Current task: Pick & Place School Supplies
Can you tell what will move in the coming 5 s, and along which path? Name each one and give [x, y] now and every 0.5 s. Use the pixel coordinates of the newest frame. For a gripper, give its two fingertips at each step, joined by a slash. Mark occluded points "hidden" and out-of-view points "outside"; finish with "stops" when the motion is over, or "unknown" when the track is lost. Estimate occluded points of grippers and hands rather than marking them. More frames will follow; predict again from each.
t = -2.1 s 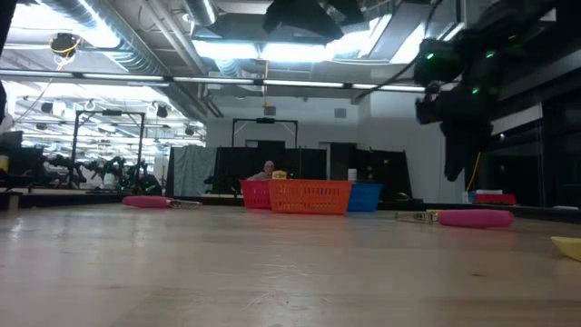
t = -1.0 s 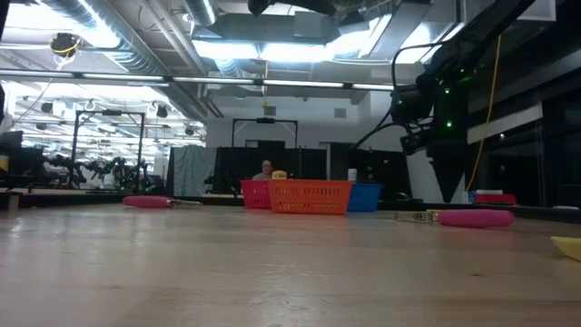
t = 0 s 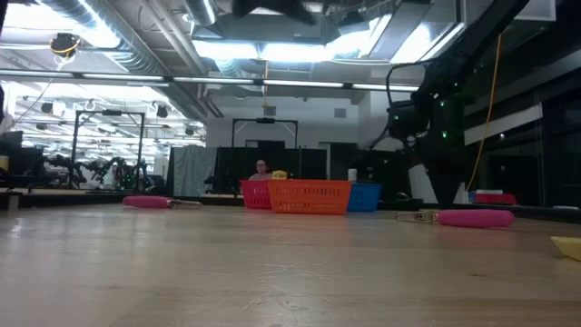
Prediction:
yellow utility knife: [445, 213] [407, 95] hidden hidden hidden [330, 38] [310, 124] hidden hidden hidden hidden
robot's left gripper: [313, 24]/[331, 3] [283, 15]/outside outside outside outside [320, 32]/[321, 30] [313, 125]/[315, 124] [298, 155]/[301, 153] [303, 151]/[314, 139] [288, 75]/[299, 59] [274, 53]/[285, 35]
robot's right gripper: [445, 212]/[446, 213] [409, 105]/[408, 111] outside outside outside outside/[332, 16] outside/[370, 19] outside/[404, 19] [446, 21]/[447, 54] outside outside

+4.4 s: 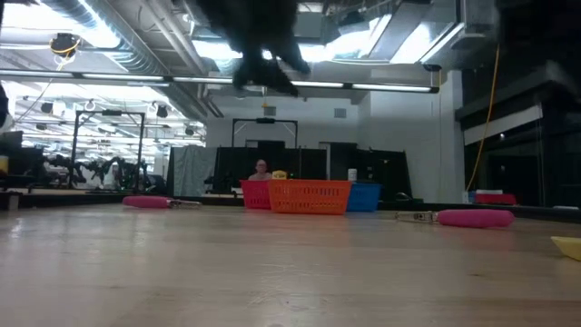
yellow utility knife: [577, 249] [577, 249] [577, 249] [577, 249] [522, 202] [387, 82] [366, 55] [345, 28] [324, 2] stops
robot's left gripper: [298, 94]/[308, 75] [276, 54]/[287, 36] [269, 47]/[277, 28] [267, 38]/[272, 20] [248, 37]/[252, 25] [264, 45]/[269, 30] [307, 19]/[302, 12] outside [322, 2]/outside [312, 13]/[312, 12] [307, 20]/[306, 18]
robot's right gripper: outside outside outside outside outside [385, 72]/[387, 83] outside outside outside outside outside

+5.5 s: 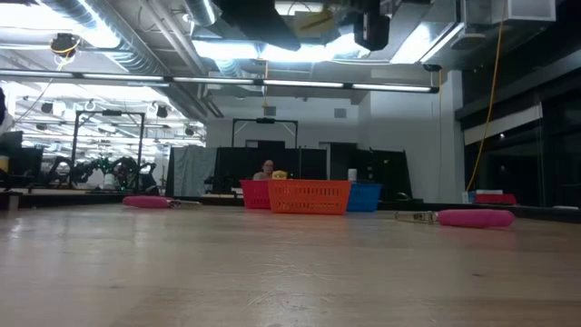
yellow utility knife: [313, 24] [310, 106] [304, 172] hidden hidden hidden hidden hidden hidden hidden hidden
pink-handled hole punch: [459, 218] [459, 218] [459, 218] [459, 218] [459, 218] [437, 187] [415, 156] [398, 132] hidden hidden hidden
robot's left gripper: [298, 50]/[298, 50] [304, 122]/[304, 122] [302, 185]/[302, 185] [303, 156]/[308, 156] [313, 49]/[315, 40] outside outside [249, 27]/[252, 9] outside outside outside
robot's right gripper: outside outside/[320, 0] [383, 1]/[391, 25] [449, 53]/[459, 70] [520, 146]/[527, 154] [498, 196]/[506, 201] [493, 231]/[499, 230] [392, 67]/[393, 71] outside outside outside

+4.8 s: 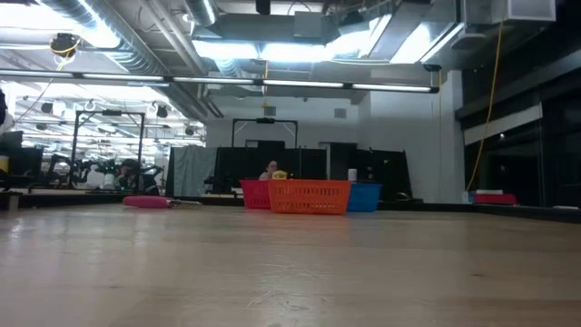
pink-handled hole punch: hidden hidden hidden hidden [308, 35] [322, 85] [337, 140] [342, 163] [349, 176] [357, 187] [357, 187]
robot's left gripper: outside outside outside outside outside [326, 108]/[329, 106] [344, 150]/[347, 148] [336, 164]/[341, 161] [343, 147]/[351, 142] [260, 131]/[267, 133] [169, 180]/[186, 186]

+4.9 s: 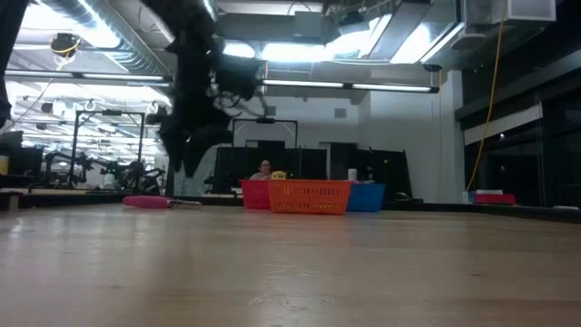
pink-handled hole punch: [159, 203] [159, 203] [159, 203] [159, 203] [194, 179] [262, 72] [295, 8] [298, 3] [301, 0] [302, 0] hidden
robot's left gripper: [178, 172]/[190, 177] [156, 195]/[176, 200] [148, 195]/[165, 203] [148, 212]/[164, 215] [175, 206]/[179, 205] [294, 50]/[296, 42] outside outside outside outside outside

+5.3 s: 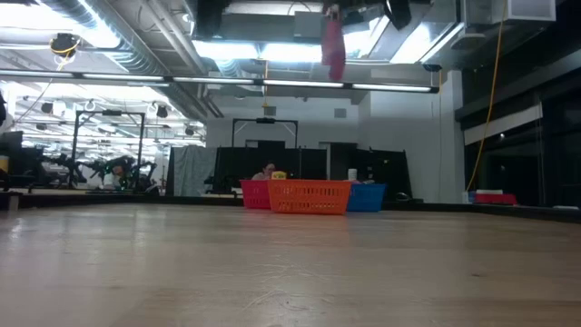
pink-handled hole punch: [333, 42] [360, 121] [364, 155] [360, 160] [352, 165] [347, 169] [353, 174] stops
robot's left gripper: outside [255, 37]/[264, 14] [256, 18]/outside [254, 14]/outside [250, 1]/outside outside outside outside outside outside outside
robot's right gripper: [331, 4]/[334, 9] [350, 90]/[353, 91] [346, 126]/[349, 125] [344, 120]/[347, 119] [331, 143]/[333, 142] [329, 142]/[331, 141] [337, 158]/[339, 157] [333, 161]/[342, 157] [345, 117]/[355, 116] [380, 154]/[387, 151] [405, 173]/[406, 173]

